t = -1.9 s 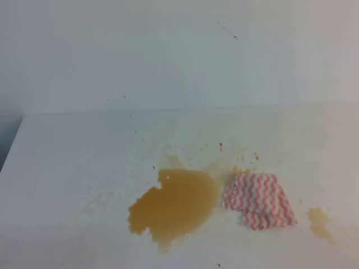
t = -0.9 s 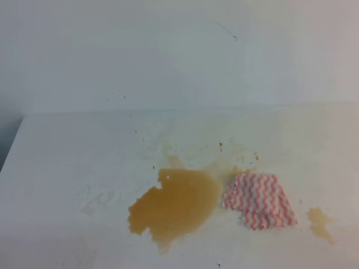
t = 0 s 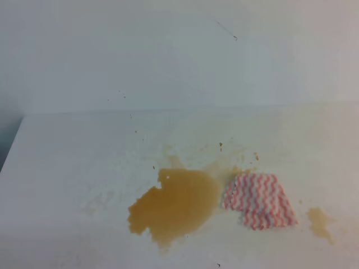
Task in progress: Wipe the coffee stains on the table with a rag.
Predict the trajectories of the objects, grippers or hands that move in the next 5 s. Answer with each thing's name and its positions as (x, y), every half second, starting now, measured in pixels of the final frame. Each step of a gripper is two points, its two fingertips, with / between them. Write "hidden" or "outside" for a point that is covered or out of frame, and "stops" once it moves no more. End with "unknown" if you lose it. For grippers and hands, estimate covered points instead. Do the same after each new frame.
pink and white zigzag rag: (260, 201) (260, 201) (260, 201) (260, 201) (260, 201) (260, 201) (260, 201) (260, 201) (260, 201) (261, 203) (228, 164)
robot's right gripper: outside outside outside outside outside outside (338, 190)/outside (268, 191)/(324, 169) (246, 198)/(296, 180) (252, 194)/(276, 185) (226, 162)/(229, 161)

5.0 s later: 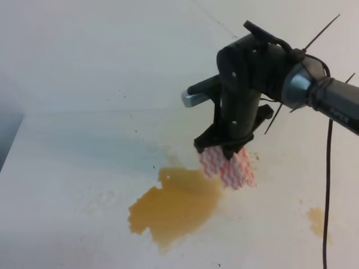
pink and white zigzag rag: (228, 164) (173, 230) (180, 226) (233, 187) (232, 180) (214, 183) (150, 222) (154, 228) (145, 216) (150, 205) (149, 207)
robot's right gripper: (226, 162)/(229, 161) (167, 214)/(169, 212) (175, 218)/(177, 216) (231, 177)/(233, 175) (248, 164)/(250, 162) (206, 177)/(208, 175) (151, 210)/(153, 208) (149, 219)/(150, 217) (146, 207)/(147, 204) (146, 195)/(148, 193) (145, 200)/(146, 198)

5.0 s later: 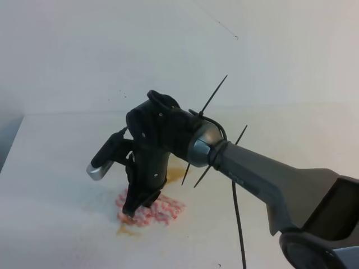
pink and white zigzag rag: (149, 207) (139, 211) (154, 189) (178, 171) (200, 161) (182, 173) (146, 207) (105, 250) (129, 223) (156, 194) (183, 173)
robot's right gripper: (145, 200)/(146, 198) (137, 206)/(138, 204) (150, 188)/(157, 177) (173, 174)/(189, 156) (198, 163)/(215, 146) (182, 174)/(197, 156) (131, 216)/(146, 194) (94, 260)/(109, 232) (108, 241)/(124, 217) (156, 191)/(163, 183) (192, 166)/(194, 164)

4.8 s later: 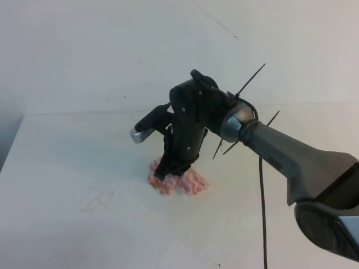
pink and white zigzag rag: (177, 177) (191, 168) (206, 160) (209, 159) stops
robot's right gripper: (179, 174)/(181, 171) (205, 160)/(210, 155) (202, 147)/(231, 122) (221, 86)/(228, 82) (288, 75)/(288, 75) outside outside outside outside outside outside

